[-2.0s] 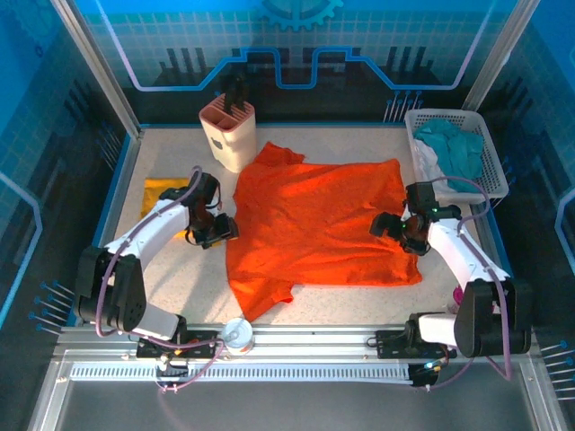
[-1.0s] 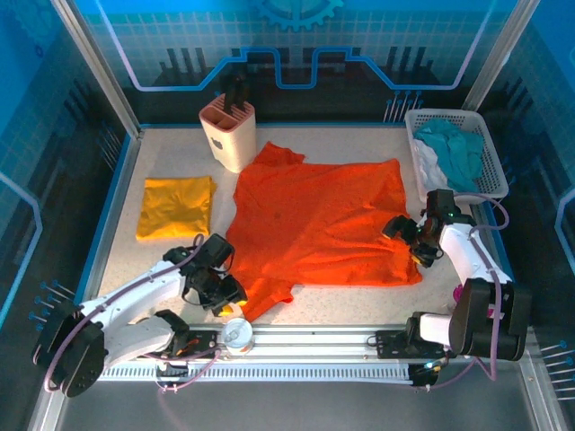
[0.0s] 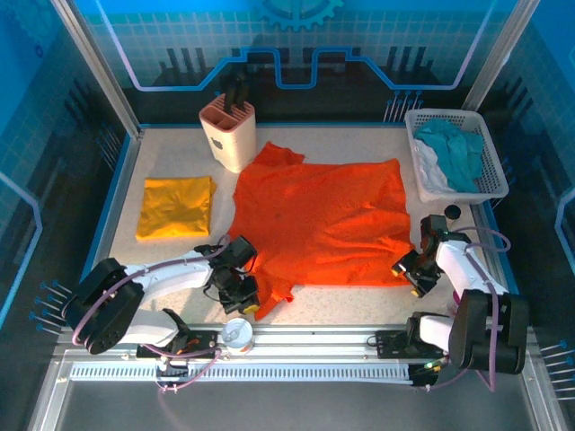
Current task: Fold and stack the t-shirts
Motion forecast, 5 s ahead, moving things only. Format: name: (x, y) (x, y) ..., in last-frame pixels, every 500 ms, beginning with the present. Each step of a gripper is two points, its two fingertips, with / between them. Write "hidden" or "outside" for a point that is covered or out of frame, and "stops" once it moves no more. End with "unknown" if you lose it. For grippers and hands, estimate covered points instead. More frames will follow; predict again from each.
orange t-shirt: (315, 226) (319, 228) (318, 213) (315, 189) (311, 164) (314, 163) (309, 208) (305, 235) (307, 232) (308, 234) (309, 238)
robot's left gripper: (255, 310)/(255, 310) (254, 307)/(254, 307) (252, 282)/(252, 281) (236, 200)/(236, 200) (222, 130)/(222, 130) (183, 106)/(184, 106) (191, 114)/(191, 114) (227, 145)/(228, 145) (237, 161)/(237, 160) (234, 169)/(235, 169) (234, 199)/(234, 198)
robot's right gripper: (398, 275)/(411, 289) (404, 285)/(405, 285) (400, 256)/(400, 256) (405, 195)/(405, 195) (413, 148)/(413, 148) (441, 127)/(441, 127) (435, 139)/(435, 139) (385, 178)/(385, 178) (380, 180)/(380, 180) (383, 192)/(383, 192) (384, 207)/(384, 207)

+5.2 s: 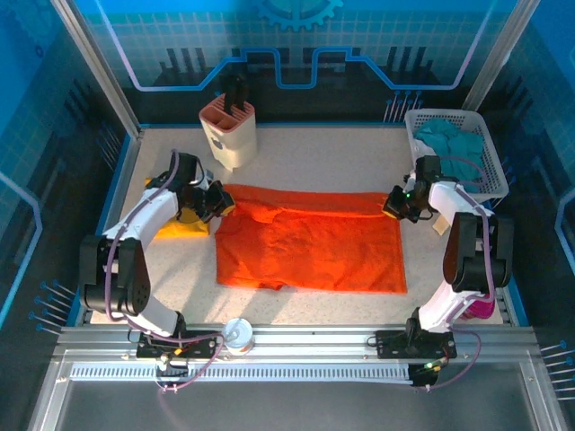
orange t-shirt: (309, 240) (309, 240) (310, 241) (310, 242) (310, 242) (310, 242) (312, 236) (317, 223) stops
robot's left gripper: (233, 207)/(234, 206) (233, 223)/(234, 222) (218, 211)/(228, 203) (240, 199)/(247, 192) (231, 198)/(235, 194) (245, 202)/(251, 199) (251, 214)/(257, 211) (257, 199)/(263, 196) (251, 188)/(262, 183) (232, 238)/(245, 233) (225, 273)/(237, 265)
robot's right gripper: (385, 211)/(385, 211) (385, 219)/(386, 220) (372, 203)/(393, 215) (365, 200)/(384, 210) (368, 204)/(387, 214) (357, 200)/(379, 210) (356, 204)/(377, 213) (359, 189)/(379, 198) (360, 177)/(387, 187) (365, 209)/(392, 221) (386, 247)/(407, 261)

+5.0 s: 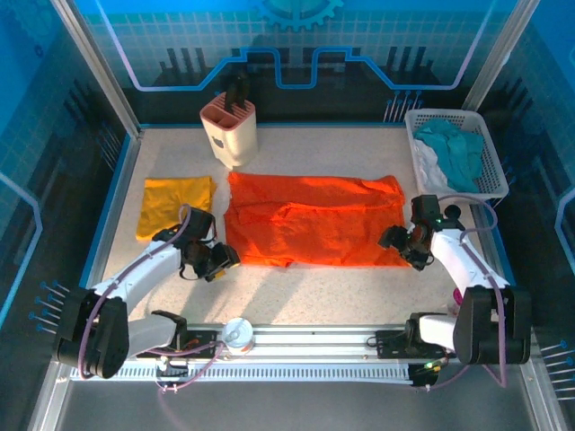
orange t-shirt: (316, 221) (316, 221) (318, 222) (319, 222) (319, 221) (318, 220) (318, 219) (318, 213) stops
robot's left gripper: (224, 273)/(237, 264) (231, 268)/(240, 260) (233, 268)/(235, 266) (236, 253)/(236, 253) (238, 243)/(239, 242) (231, 266)/(244, 257) (242, 254)/(243, 253) (248, 214)/(248, 214) (242, 213)/(252, 206) (248, 244)/(257, 238) (255, 240)/(256, 239)
robot's right gripper: (384, 245)/(406, 260) (392, 260)/(409, 273) (398, 265)/(408, 273) (403, 266)/(403, 266) (395, 240)/(395, 240) (392, 239)/(392, 239) (392, 241)/(392, 241) (391, 219)/(391, 219) stops

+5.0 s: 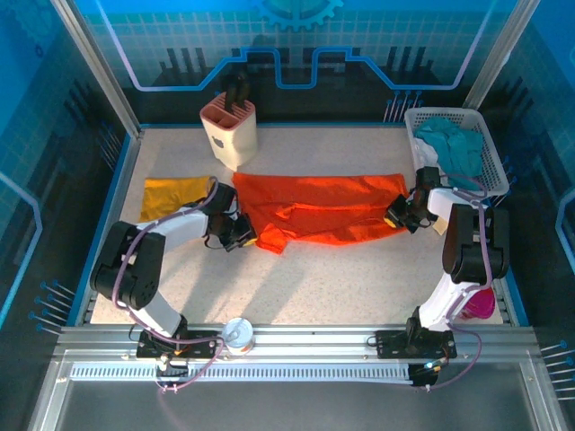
robot's left gripper: (255, 240)/(255, 239) (264, 202)/(264, 202) (263, 193)/(274, 188) (245, 207)/(256, 199) (253, 196)/(262, 188) (254, 201)/(263, 193) (259, 195)/(261, 192) (253, 196)/(254, 196) (246, 192)/(246, 191) stops
robot's right gripper: (387, 221)/(387, 221) (387, 221)/(387, 221) (387, 221)/(387, 221) (386, 223)/(386, 223) (386, 223)/(386, 223) (386, 223)/(386, 223) (386, 223)/(386, 223) (394, 222)/(394, 222) (400, 218)/(400, 218) (398, 217)/(399, 217) (392, 204)/(402, 219)

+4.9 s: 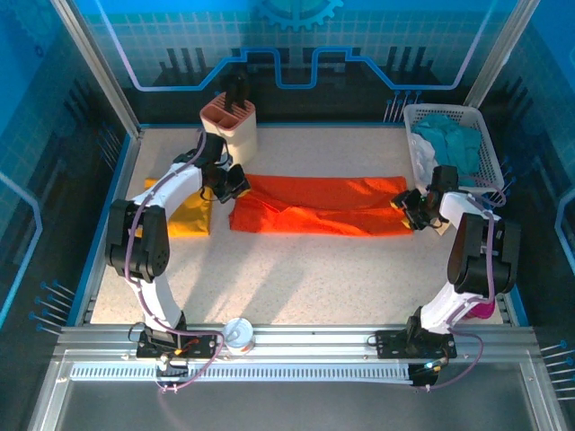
orange t-shirt: (321, 205) (319, 204) (318, 204) (318, 204) (318, 204) (318, 204) (318, 204) (318, 204) (320, 205) (325, 209) (327, 220)
robot's left gripper: (248, 191)/(248, 191) (249, 187)/(249, 187) (247, 182)/(255, 173) (249, 196)/(260, 185) (263, 208)/(275, 197) (273, 180)/(284, 169) (266, 189)/(279, 181) (256, 210)/(270, 204) (256, 215)/(271, 211) (262, 209)/(277, 206) (275, 199)/(289, 195)
robot's right gripper: (393, 206)/(402, 219) (391, 203)/(403, 222) (388, 213)/(402, 232) (385, 215)/(399, 233) (384, 215)/(398, 233) (384, 214)/(398, 232) (374, 194)/(392, 208) (358, 186)/(376, 195) (360, 192)/(378, 201) (357, 207)/(376, 216) (341, 234)/(360, 241)

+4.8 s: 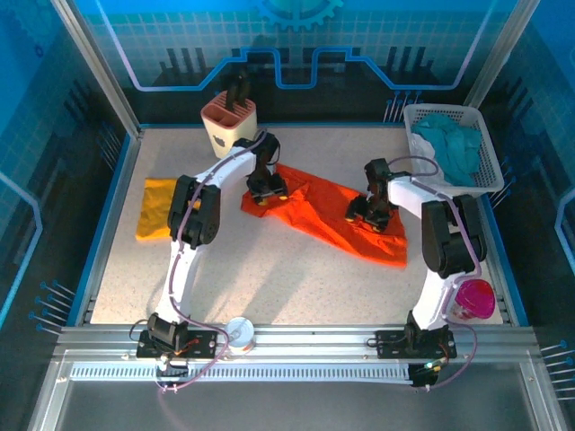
orange t-shirt: (328, 215) (325, 228) (319, 236) (317, 239) (317, 235) (318, 229) (318, 223) (318, 220) stops
robot's left gripper: (268, 204)/(282, 200) (282, 194)/(296, 191) (288, 188)/(301, 185) (285, 173)/(300, 170) (258, 210)/(282, 203) (239, 231)/(266, 221) (241, 238)/(268, 227) (249, 243)/(274, 232) (264, 254)/(281, 249) (272, 281)/(286, 278) (279, 283)/(290, 279)
robot's right gripper: (351, 220)/(369, 228) (331, 250)/(351, 256) (310, 268)/(334, 274) (318, 191)/(349, 196) (300, 180)/(328, 178) (298, 198)/(322, 195) (299, 185)/(317, 186) (304, 169)/(330, 173) (324, 195)/(348, 198) (347, 263)/(360, 266) (351, 285)/(361, 289)

